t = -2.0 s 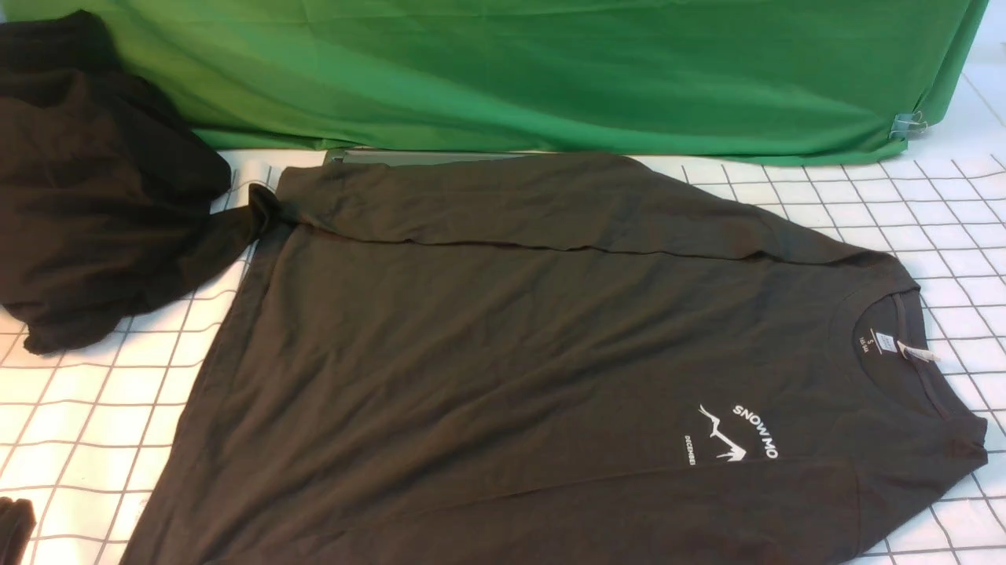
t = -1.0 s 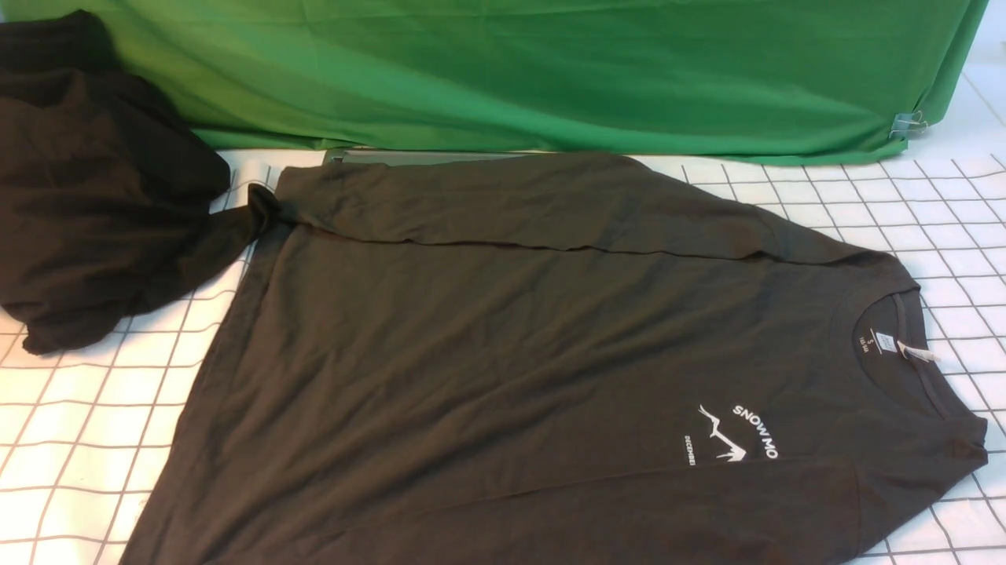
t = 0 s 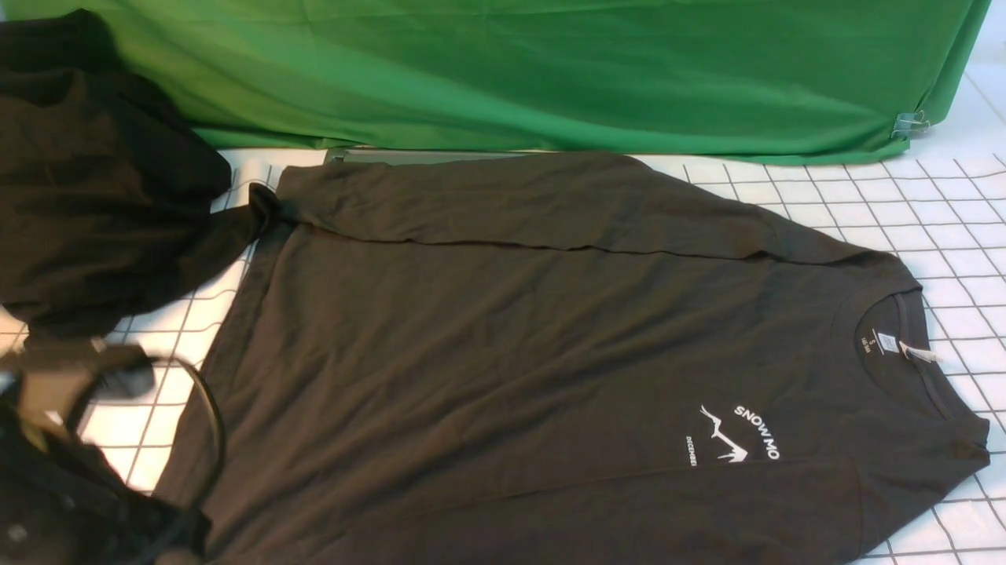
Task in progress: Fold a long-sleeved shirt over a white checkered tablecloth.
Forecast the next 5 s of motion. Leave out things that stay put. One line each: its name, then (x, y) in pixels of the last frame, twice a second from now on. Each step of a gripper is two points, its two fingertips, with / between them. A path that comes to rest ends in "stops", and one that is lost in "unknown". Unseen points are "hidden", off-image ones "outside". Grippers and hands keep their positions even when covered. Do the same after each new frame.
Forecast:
robot's left gripper: outside outside outside outside (166, 475)/(169, 476) (215, 201)/(218, 202) (249, 240)/(252, 241) (244, 229)/(246, 229) (238, 221)/(241, 221) (247, 238)/(250, 238) (263, 265)/(266, 265)
robot's right gripper: outside (958, 454)/(959, 454) (928, 476)/(931, 476) (927, 470)/(932, 469) (929, 446)/(935, 444) (907, 497)/(913, 494) (853, 549)/(857, 546) outside/(694, 541) (609, 541)/(644, 518) (656, 562)/(658, 561) outside

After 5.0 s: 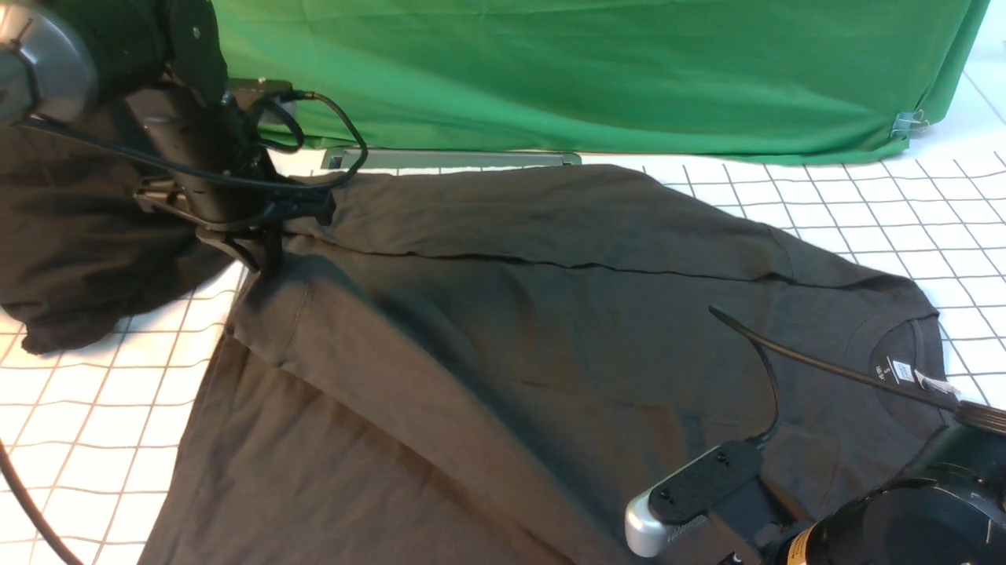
robot's left gripper: (266, 263)/(269, 263) (251, 267)/(263, 269) (221, 154)/(278, 159) (274, 238)/(302, 238) (248, 218)/(275, 214) (271, 205)/(299, 204) (307, 159)/(335, 163) (295, 238)/(332, 239) (312, 232)/(318, 232) (300, 180)/(303, 181) (290, 199)/(293, 199)
robot's right gripper: outside outside outside (693, 542)/(729, 515) (680, 521)/(717, 499) (679, 517)/(715, 497) (679, 517)/(715, 497) (678, 516)/(714, 497) (678, 516)/(714, 496) (682, 509)/(718, 489) (712, 475)/(748, 454)

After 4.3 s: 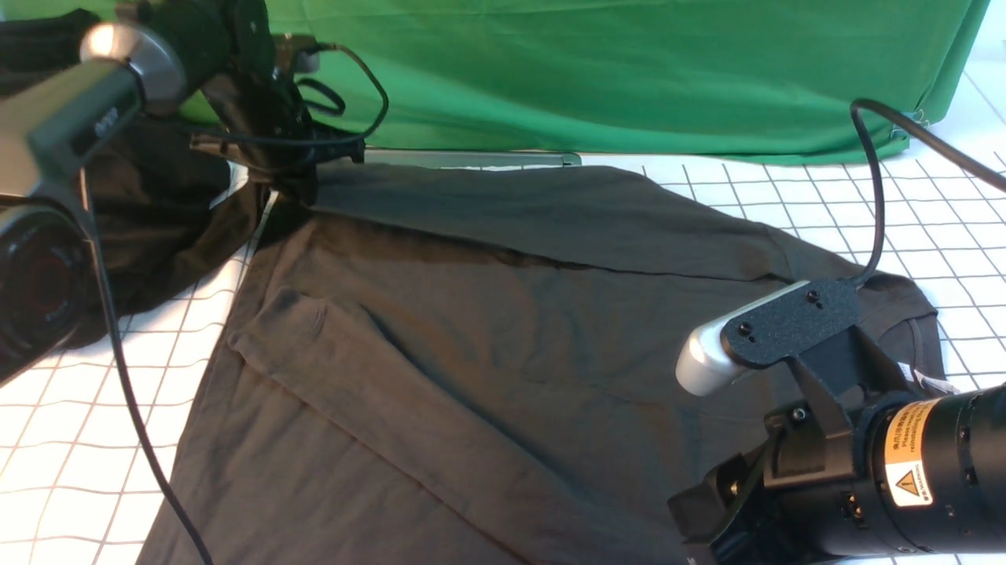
dark long-sleeved shirt: (530, 385) (531, 388) (532, 392) (533, 395) (533, 395) (533, 395) (533, 395) (531, 400) (529, 407) (545, 388) (536, 363)
robot's left gripper: (303, 192)/(306, 192) (297, 212)/(300, 212) (254, 247)/(258, 247) (239, 413)/(245, 413) (196, 456)/(261, 453) outside outside outside outside outside (149, 265)/(153, 265)
robot's right gripper: (680, 511)/(716, 491) (688, 502)/(724, 480) (811, 416)/(851, 405) (820, 406)/(859, 394) (823, 409)/(862, 397) (825, 413)/(865, 401) (785, 500)/(817, 480) outside outside outside (723, 283)/(727, 280)

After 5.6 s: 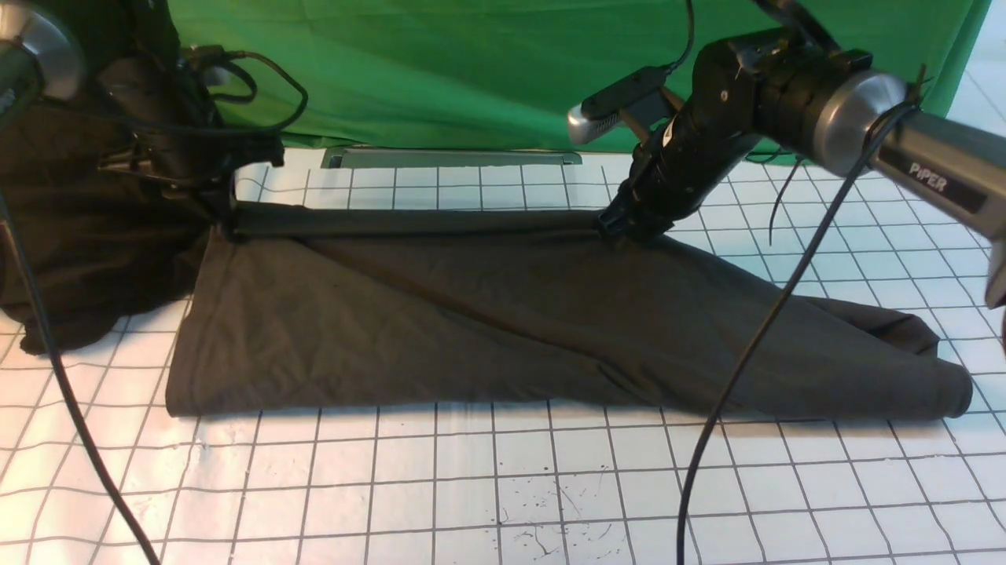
dark long-sleeved shirt: (516, 319) (514, 325) (514, 325) (514, 325) (514, 325) (527, 320) (527, 322) (527, 322) (527, 323) (539, 333) (539, 333)
robot's left gripper: (223, 215)/(226, 215) (184, 187)/(226, 186) (260, 152)/(262, 152) (298, 339)/(298, 339) (275, 370)/(275, 371) (274, 371)/(275, 371) (271, 359)/(272, 359) (309, 375)/(309, 375) (310, 387)/(310, 387) (312, 388)/(312, 388) (275, 345)/(276, 345)
robot's right gripper: (631, 227)/(637, 224) (626, 213)/(650, 201) (760, 198)/(760, 198) (818, 320)/(856, 312) (820, 326)/(825, 326) (838, 260)/(839, 260) (875, 260)/(915, 250) (927, 369)/(981, 375) (920, 388)/(934, 389) (982, 400)/outside (959, 330)/outside

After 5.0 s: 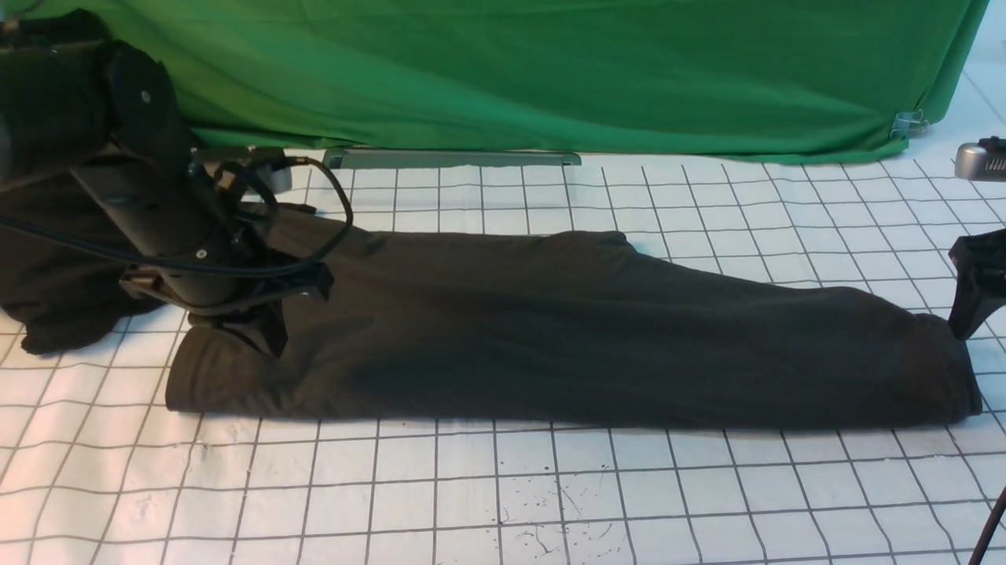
dark long-sleeved shirt: (539, 333) (539, 333) (598, 332) (626, 329) (531, 319) (514, 322) (496, 325) (483, 328) stops
robot's left gripper: (275, 345)/(276, 345) (274, 351)/(275, 351) (258, 334)/(258, 334) (304, 306)/(305, 306) (158, 278)/(158, 278) (131, 257)/(131, 257) (139, 253)/(140, 253) (320, 251)/(321, 251) (306, 364)/(307, 364) (269, 352)/(269, 352) (311, 293)/(311, 293)
robot's right gripper: (959, 330)/outside (906, 382)/(969, 388) outside (1004, 269)/outside (622, 178)/(625, 179) (361, 252)/(366, 252) (270, 305)/(324, 308) (556, 69)/(558, 68) (627, 341)/(628, 340) (661, 405)/(661, 405) (730, 278)/(731, 277)

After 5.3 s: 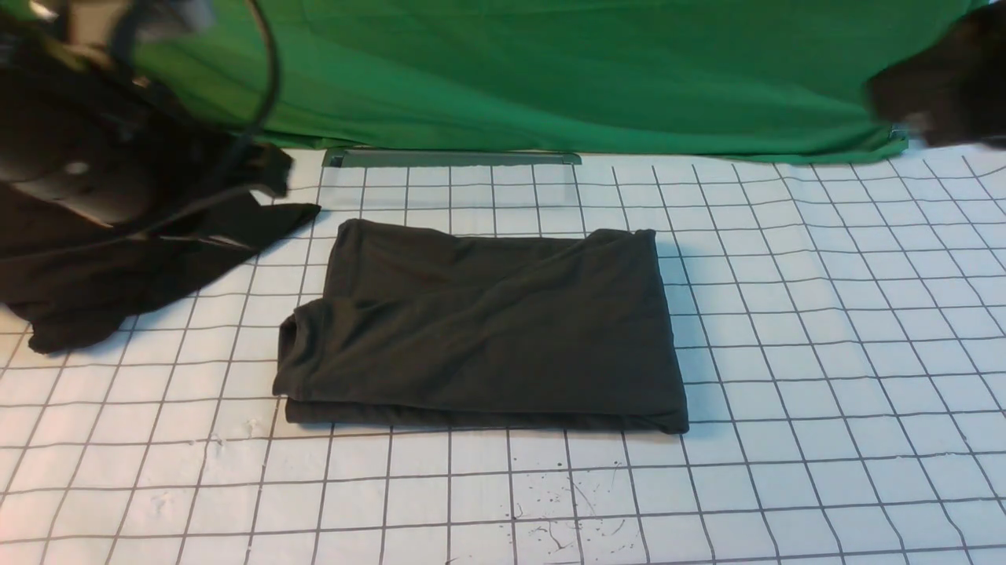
robot's left gripper: (250, 227)/(250, 227) (53, 349)/(53, 349) outside outside outside outside/(1, 512) stops
robot's right gripper: (903, 81)/(905, 80) outside outside outside outside outside outside outside outside outside outside

